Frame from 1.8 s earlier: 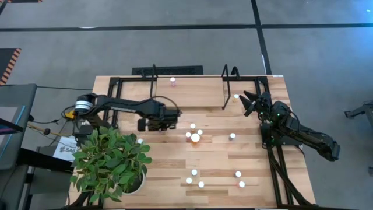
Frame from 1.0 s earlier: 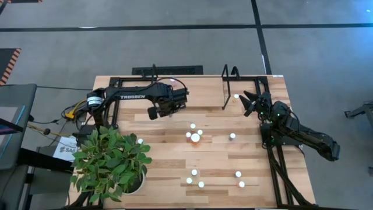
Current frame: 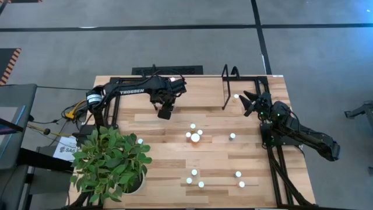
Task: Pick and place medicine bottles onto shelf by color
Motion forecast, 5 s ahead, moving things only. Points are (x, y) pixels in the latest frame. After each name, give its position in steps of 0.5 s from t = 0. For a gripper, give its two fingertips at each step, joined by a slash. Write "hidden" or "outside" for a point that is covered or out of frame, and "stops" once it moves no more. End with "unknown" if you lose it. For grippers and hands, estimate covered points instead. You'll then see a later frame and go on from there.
purple bottle with white cap: hidden (172, 102) (172, 96) (175, 96) (175, 93) (175, 90) (175, 90) (175, 90) (174, 90) (174, 89) hidden
robot's left gripper: (172, 107)/(173, 104) (172, 104)/(174, 101) (170, 96)/(173, 94) (173, 96)/(177, 96) (174, 92)/(177, 93) (174, 89)/(177, 90) (173, 91)/(177, 91) (173, 89)/(176, 90) (171, 90)/(178, 90) (170, 90)/(179, 90) (175, 94)/(184, 95)

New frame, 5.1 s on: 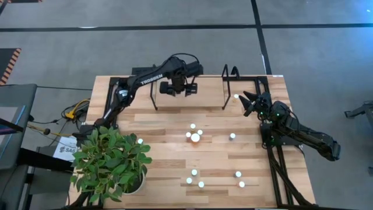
robot's left gripper: (176, 97)/(185, 97) (180, 109)/(190, 111) (181, 119)/(191, 121) (155, 125)/(161, 126) (134, 137)/(142, 136) (134, 141)/(149, 138) (134, 144)/(148, 138) (136, 146)/(149, 141) (138, 145)/(148, 142) stops

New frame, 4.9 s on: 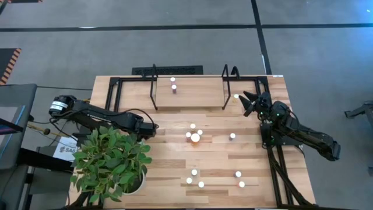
green bottle with white cap: (140, 142) (140, 142) (145, 140) (151, 137) hidden hidden hidden hidden hidden hidden hidden
robot's left gripper: (138, 143)/(146, 140) (140, 143)/(144, 141) (141, 143)/(145, 141) (147, 139)/(151, 137) (163, 130)/(167, 129) (172, 123)/(177, 123) (168, 109)/(172, 111) (167, 100)/(169, 104) (167, 96)/(169, 100) (166, 91)/(167, 95) (166, 89)/(166, 93)

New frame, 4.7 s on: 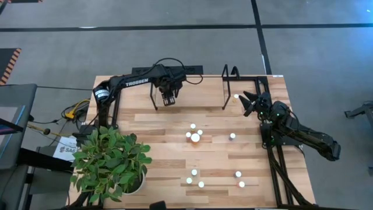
robot's left gripper: (167, 90)/(168, 94) (166, 89)/(166, 93) (163, 87)/(164, 91) (164, 88)/(164, 92) (165, 88)/(165, 92) (164, 86)/(164, 90) (164, 87)/(164, 91) (164, 86)/(165, 90) (163, 85)/(164, 92) (163, 79)/(165, 89) (171, 88)/(176, 97)

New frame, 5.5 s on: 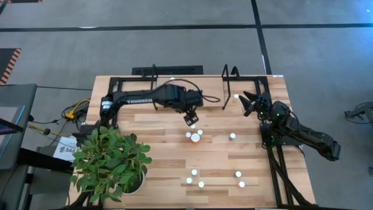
yellow bottle with white cap: (193, 127) (193, 127) (193, 127) (193, 127) (193, 127) (193, 127) (191, 126) (185, 116) hidden hidden hidden
robot's left gripper: (186, 104)/(192, 113) (187, 117)/(196, 123) (187, 121)/(196, 126) (188, 122)/(197, 126) (188, 123)/(197, 127) (190, 124)/(194, 126) (187, 122)/(191, 124) (183, 112)/(186, 114) (183, 93)/(186, 95) (183, 84)/(184, 87) (182, 81)/(183, 84)

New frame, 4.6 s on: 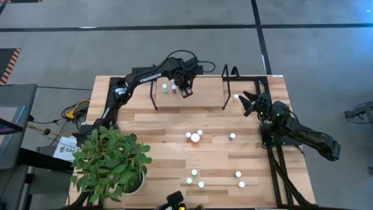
robot's left gripper: (183, 83)/(184, 86) (183, 80)/(184, 83) (183, 79)/(184, 82) (181, 80)/(183, 83) (180, 80)/(182, 83) (180, 79)/(182, 82) (181, 79)/(183, 83) (181, 77)/(184, 82) (183, 75)/(186, 80) (189, 98)/(192, 105) (187, 125)/(190, 132)

